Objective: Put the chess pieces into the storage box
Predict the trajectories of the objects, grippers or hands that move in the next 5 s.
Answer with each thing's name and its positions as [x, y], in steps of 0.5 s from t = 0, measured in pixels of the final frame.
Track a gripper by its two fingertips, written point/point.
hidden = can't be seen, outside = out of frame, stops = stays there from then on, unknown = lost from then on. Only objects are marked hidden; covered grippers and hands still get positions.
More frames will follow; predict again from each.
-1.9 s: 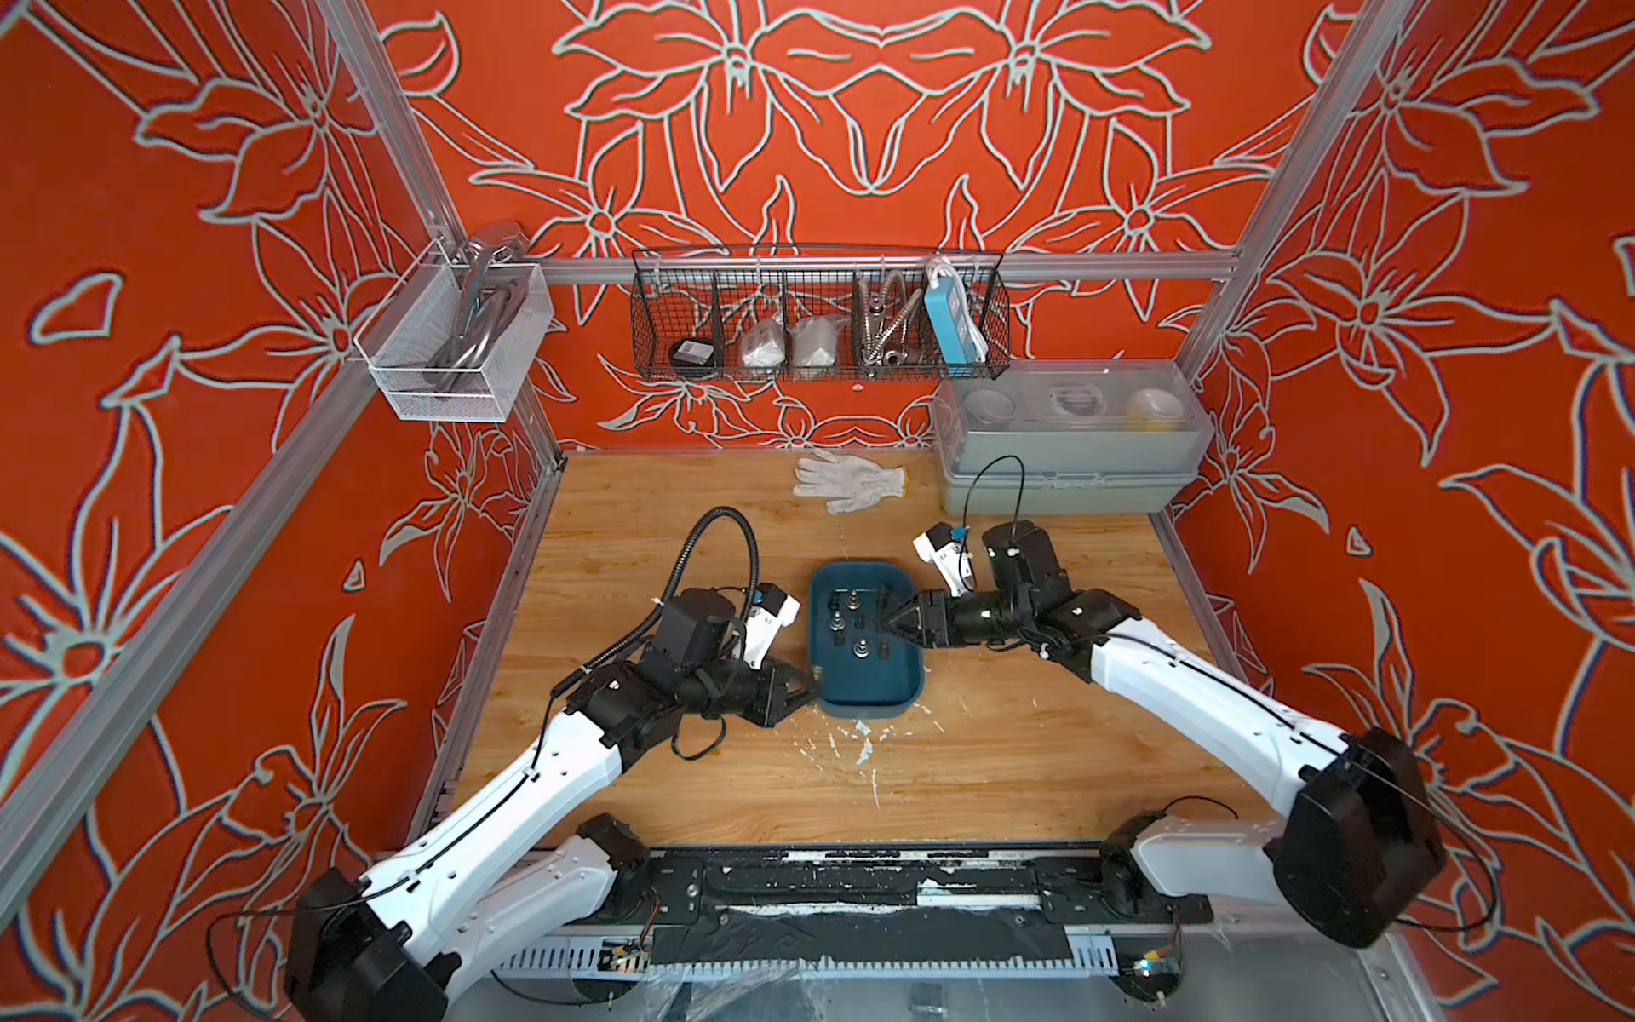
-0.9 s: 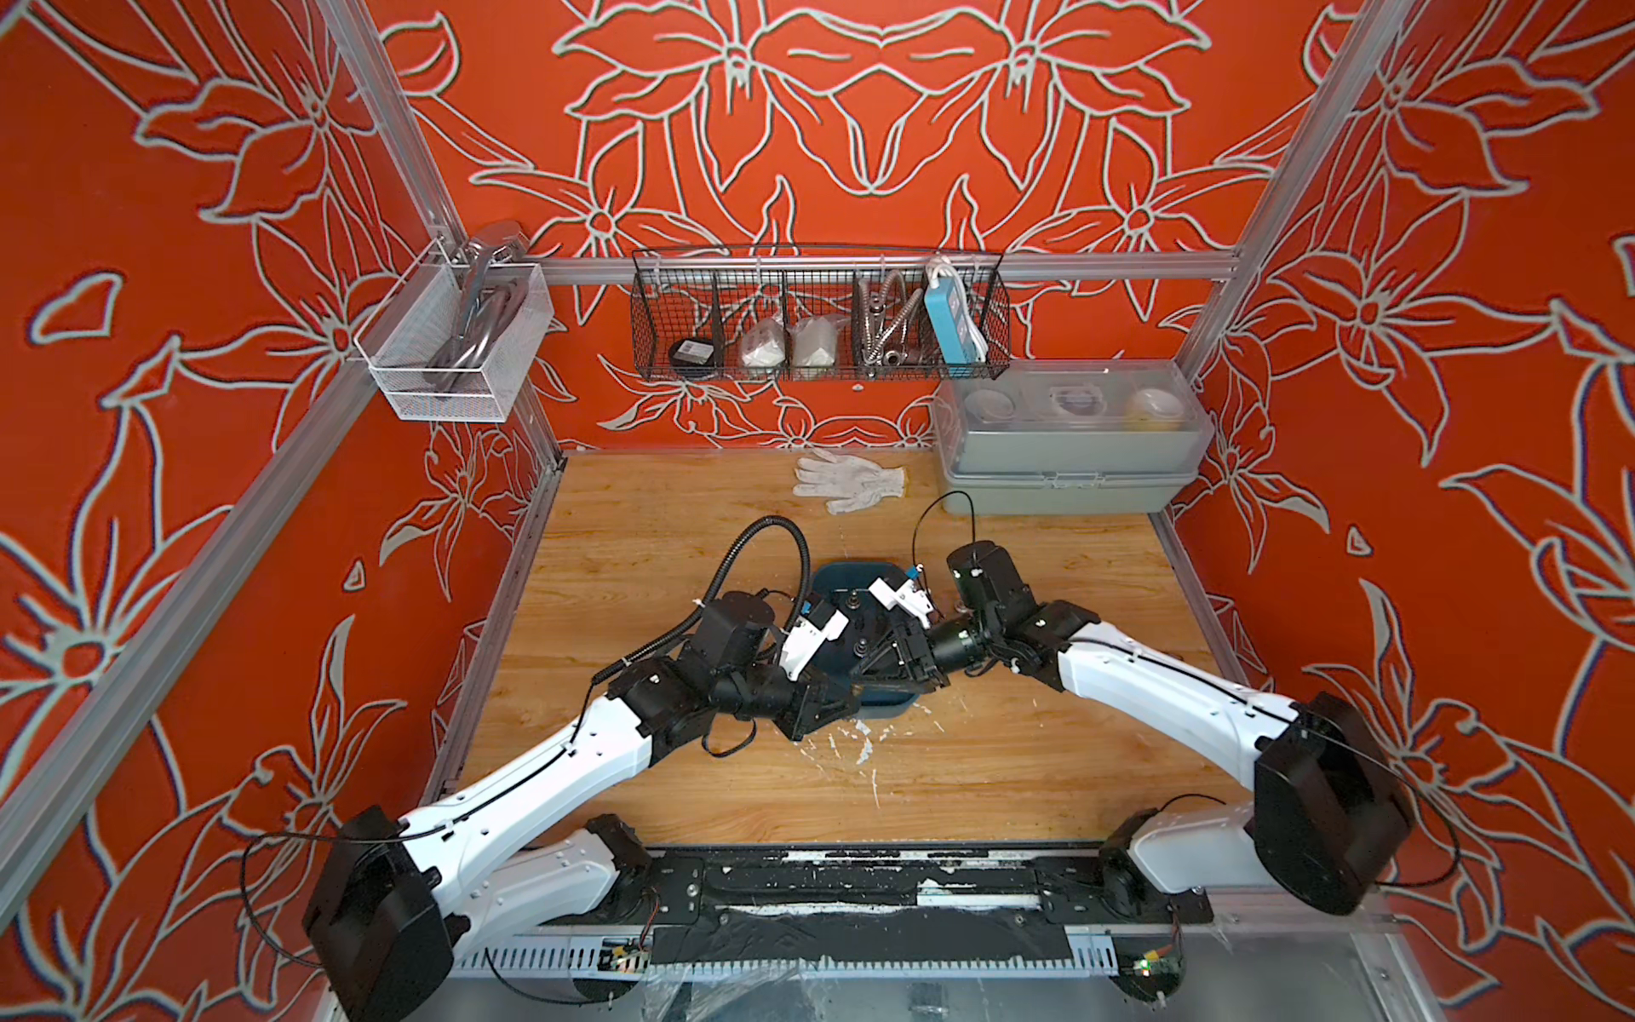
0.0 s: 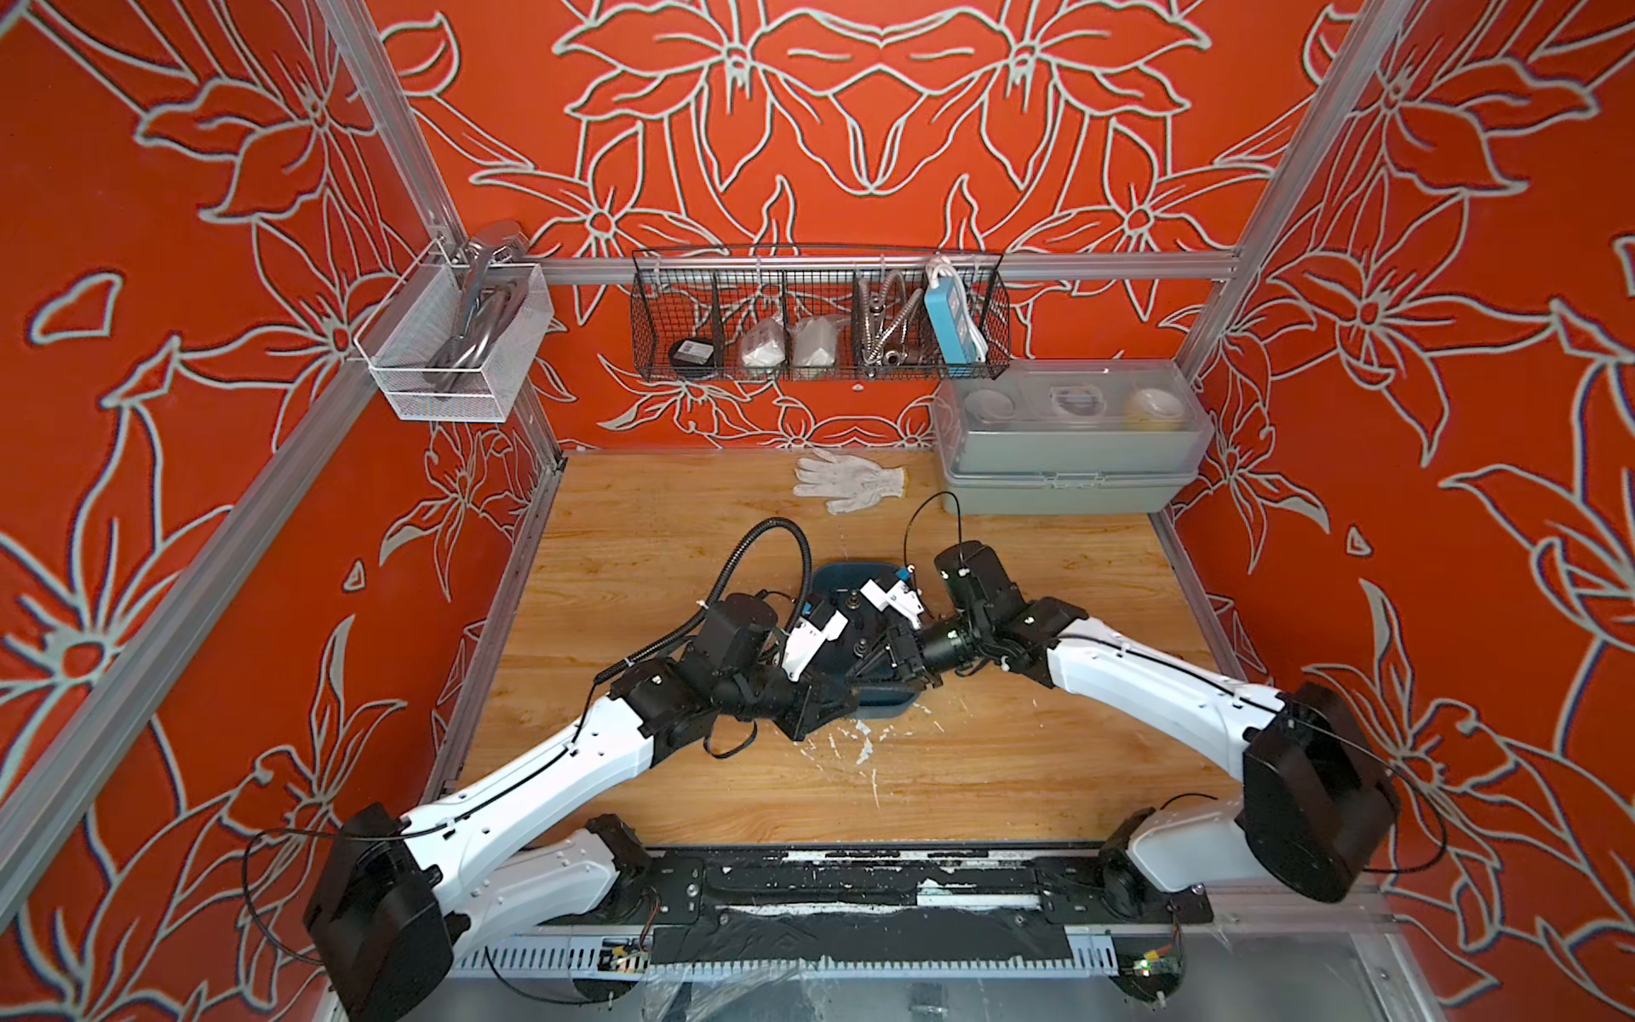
robot's left gripper: [851, 702]/[854, 704] [847, 704]/[850, 706] [836, 687]/[853, 698] [822, 668]/[842, 688] [827, 641]/[844, 664] [833, 637]/[849, 660] [838, 639]/[846, 651] [835, 636]/[844, 647] [838, 635]/[840, 639] [830, 616]/[834, 619] [825, 628]/[829, 629]
robot's right gripper: [847, 682]/[852, 684] [845, 682]/[850, 685] [849, 672]/[855, 675] [868, 621]/[872, 627] [866, 595]/[869, 602] [856, 608]/[858, 615] [847, 615]/[850, 622] [844, 616]/[847, 622] [843, 615]/[845, 622] [884, 606]/[902, 620] [948, 622]/[980, 621]

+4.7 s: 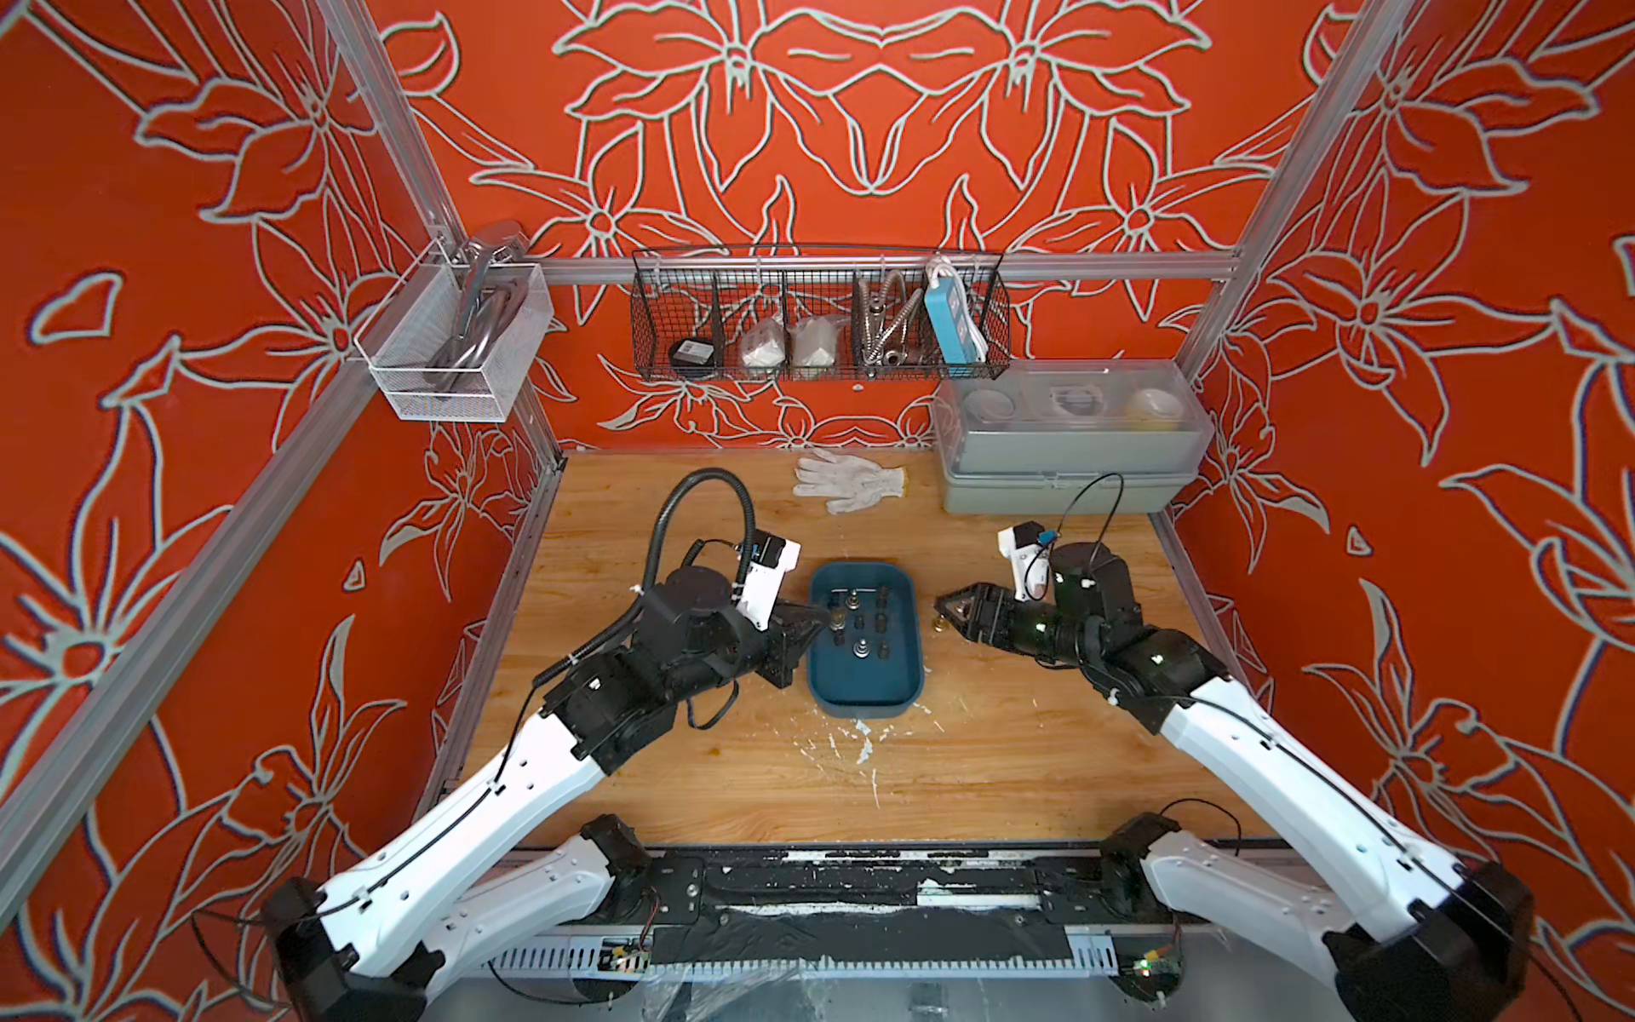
robot's left gripper: [824, 615]/[827, 617] [831, 634]/[836, 636] [836, 646]/[841, 648] [839, 656]/[844, 658] [840, 658]/[844, 659] [838, 660]/[842, 662] [837, 660]/[841, 662] [828, 660]/[845, 667] [828, 640]/[858, 651] [797, 657]/[837, 673] [803, 666]/[840, 684]
robot's right gripper: [936, 603]/[963, 612] [955, 655]/[987, 648] [975, 652]/[1006, 639] [975, 647]/[1007, 635] [974, 647]/[1006, 634] [974, 647]/[1006, 634] [974, 647]/[1006, 635] [973, 647]/[1005, 635] [976, 644]/[1008, 636] [939, 594]/[963, 592] [938, 614]/[959, 610]

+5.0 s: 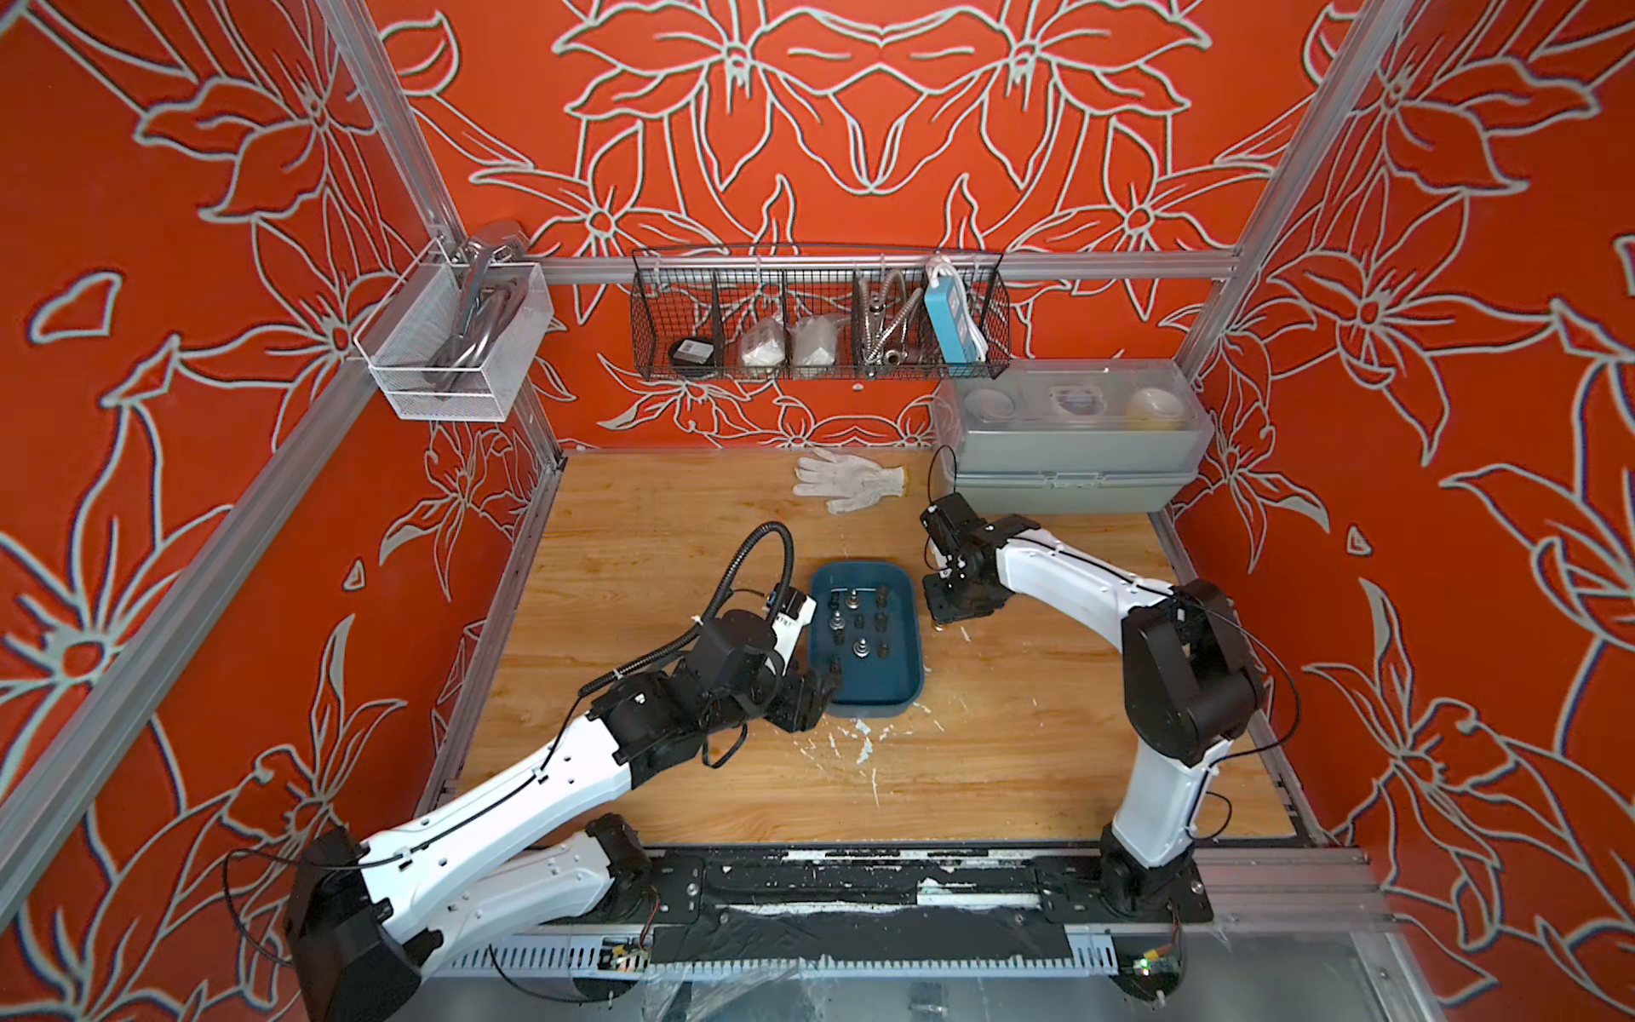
gold chess piece: [938, 621] [938, 621] [938, 621] [938, 621] hidden hidden hidden hidden [861, 680] hidden hidden
robot's left gripper: [802, 665]/[840, 683] [804, 666]/[842, 684] [801, 664]/[839, 681] [790, 659]/[827, 672] [747, 666]/[784, 665] [749, 669]/[786, 667] [750, 670]/[787, 668] [750, 670]/[787, 668] [751, 667]/[788, 666] [849, 639]/[887, 654] [873, 657]/[910, 678]
robot's right gripper: [939, 614]/[960, 610] [936, 618]/[947, 616] [934, 619]/[943, 617] [936, 608]/[945, 607] [894, 624]/[903, 620] [867, 663]/[875, 659] [855, 672]/[863, 668] [855, 676]/[866, 670] [857, 662]/[877, 650] [957, 587]/[984, 584] [949, 604]/[975, 601]

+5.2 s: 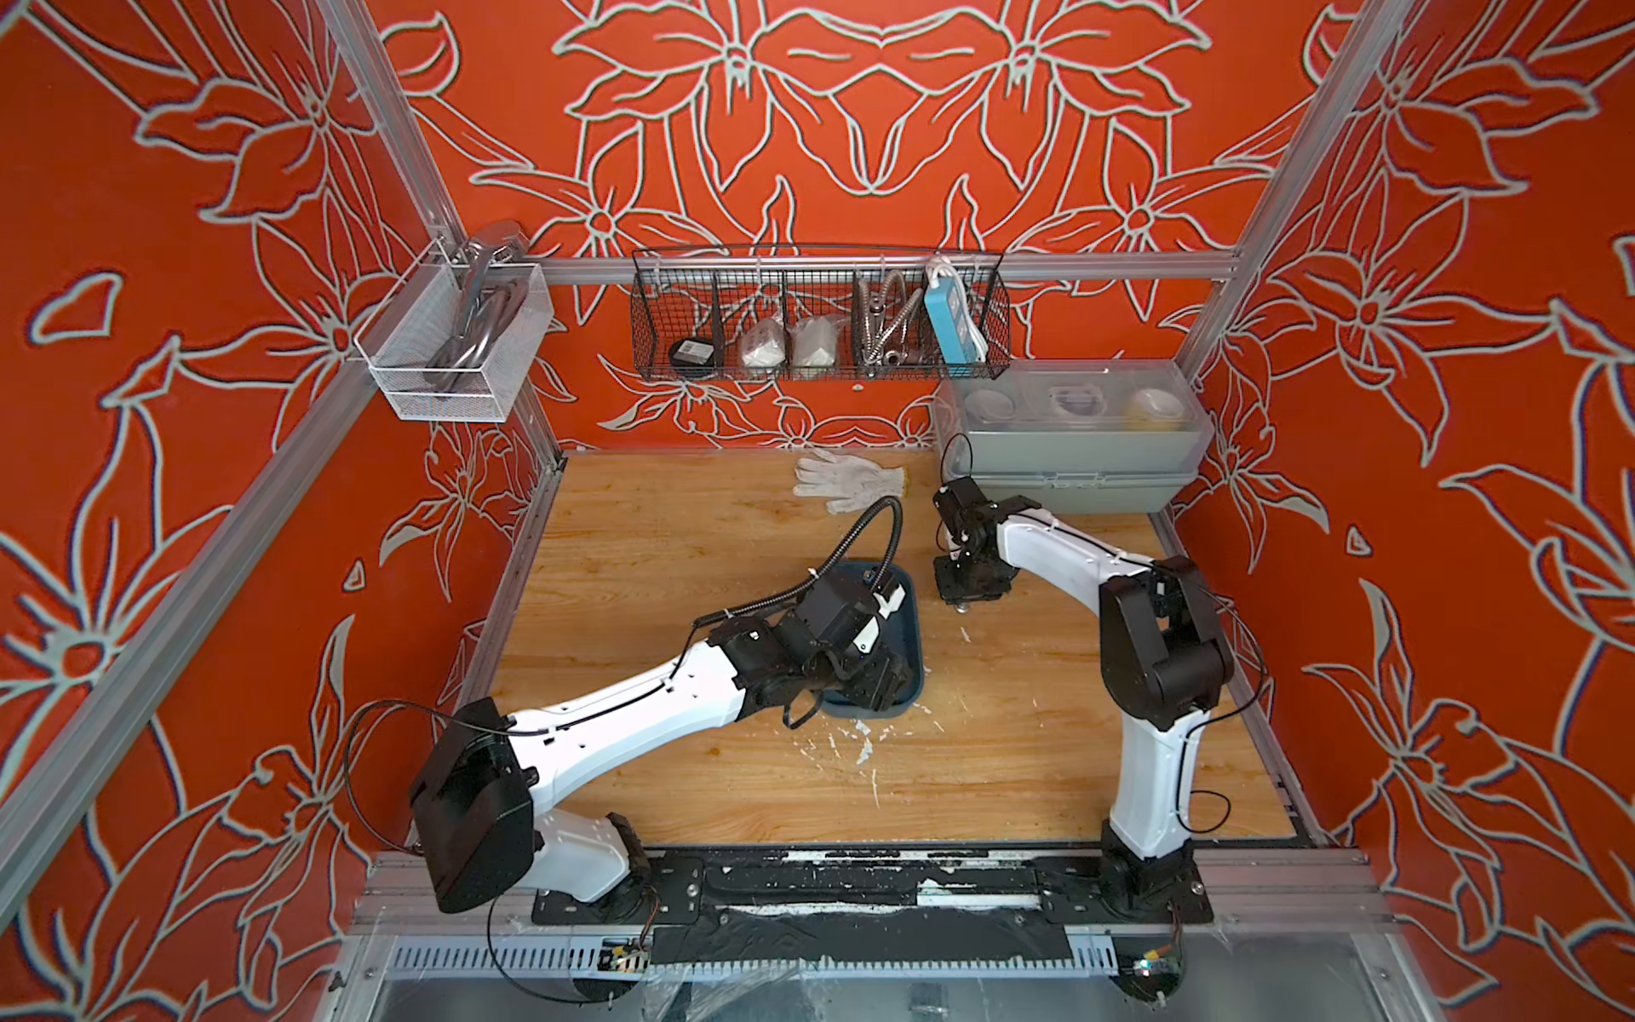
silver chess piece: [961, 603] [961, 603] hidden hidden hidden hidden hidden hidden [892, 680] stops
robot's left gripper: [872, 658]/[909, 679] [862, 662]/[899, 684] [845, 655]/[884, 672] [742, 645]/[782, 640] [733, 655]/[773, 649] [734, 653]/[774, 647] [733, 653]/[773, 647] [722, 647]/[765, 641] [631, 658]/[691, 643] [589, 653]/[654, 637] [623, 621]/[683, 612]
robot's right gripper: [950, 597]/[973, 595] [957, 601]/[967, 600] [961, 597]/[969, 596] [915, 615]/[922, 612] [893, 664]/[900, 660] [885, 679]/[892, 675] [885, 683]/[894, 677] [883, 675]/[904, 662] [996, 610]/[1046, 607] [1059, 593]/[1120, 601] [1055, 590]/[1112, 592]

